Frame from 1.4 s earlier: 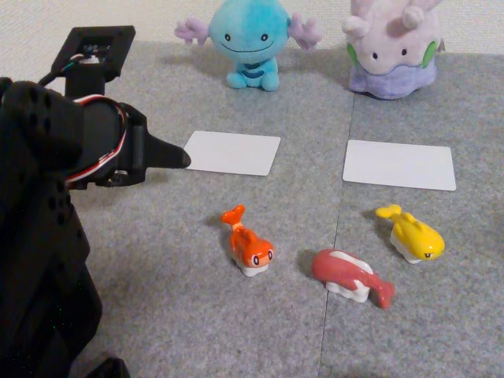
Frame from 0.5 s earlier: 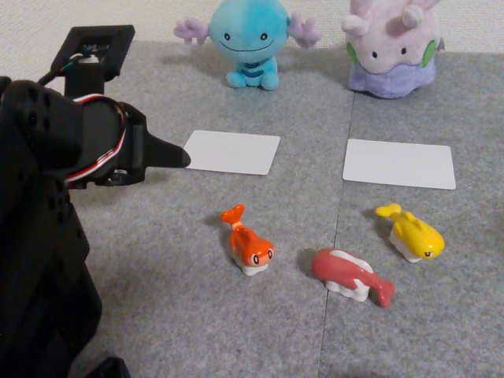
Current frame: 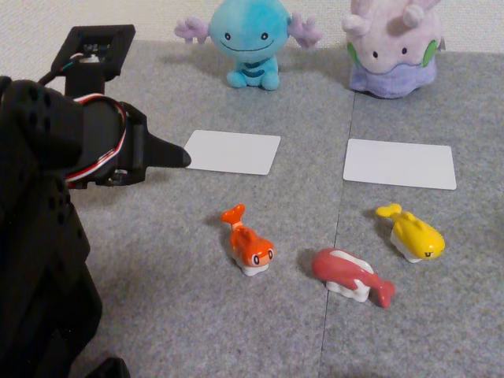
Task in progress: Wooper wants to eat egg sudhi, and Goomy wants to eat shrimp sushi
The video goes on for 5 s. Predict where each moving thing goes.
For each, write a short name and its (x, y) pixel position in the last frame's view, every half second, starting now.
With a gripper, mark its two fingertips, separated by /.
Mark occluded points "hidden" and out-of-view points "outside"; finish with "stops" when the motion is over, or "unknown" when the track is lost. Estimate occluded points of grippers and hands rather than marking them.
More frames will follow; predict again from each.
yellow sushi fish toy: (413, 234) (413, 234) (413, 234) (413, 234) (413, 234) (413, 234) (413, 234) (413, 234) (408, 235) (395, 238) (380, 234)
gripper: (124, 172)/(169, 171) (124, 172)/(169, 171) (124, 172)/(169, 171) (122, 171)/(168, 171) (131, 138)/(177, 138) (168, 49)/(219, 38) (294, 133)/(349, 110) (344, 230)/(393, 215) (373, 248)/(422, 233) (375, 262)/(405, 254) (374, 269)/(386, 268)

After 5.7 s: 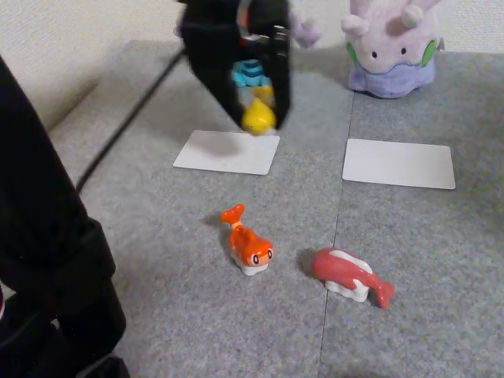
yellow sushi fish toy: (259, 113) (206, 119) (213, 145) (218, 143) (218, 143) (218, 143) (218, 143) hidden hidden hidden (218, 143)
orange sushi fish toy: (248, 243) (248, 243) (248, 243) (248, 243) (248, 243) (248, 243) (248, 243) (248, 243) (246, 242) (271, 185) (327, 117)
gripper: (269, 139)/(278, 138) (204, 134)/(212, 134) (213, 165)/(223, 166) (211, 151)/(275, 155) (123, 79)/(207, 64) (98, 175)/(186, 140) (190, 239)/(264, 208) (216, 290)/(284, 271) (232, 279)/(242, 276) (278, 175)/(287, 175) (341, 114)/(350, 114)

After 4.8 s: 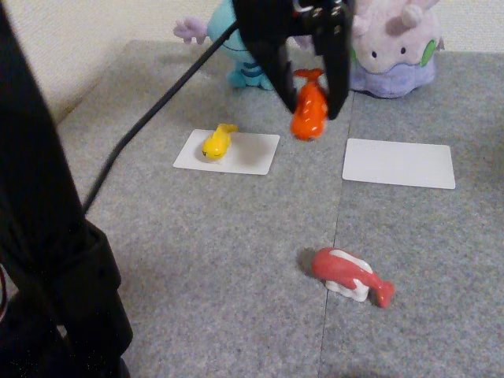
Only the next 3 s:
orange sushi fish toy: (310, 107) (354, 131) (388, 150) (407, 152) (409, 161) stops
gripper: (305, 120)/(314, 120) (364, 114)/(372, 113) (380, 156)/(388, 156) (405, 155)/(413, 155) (406, 156)/(429, 155) (392, 109)/(434, 108) unknown

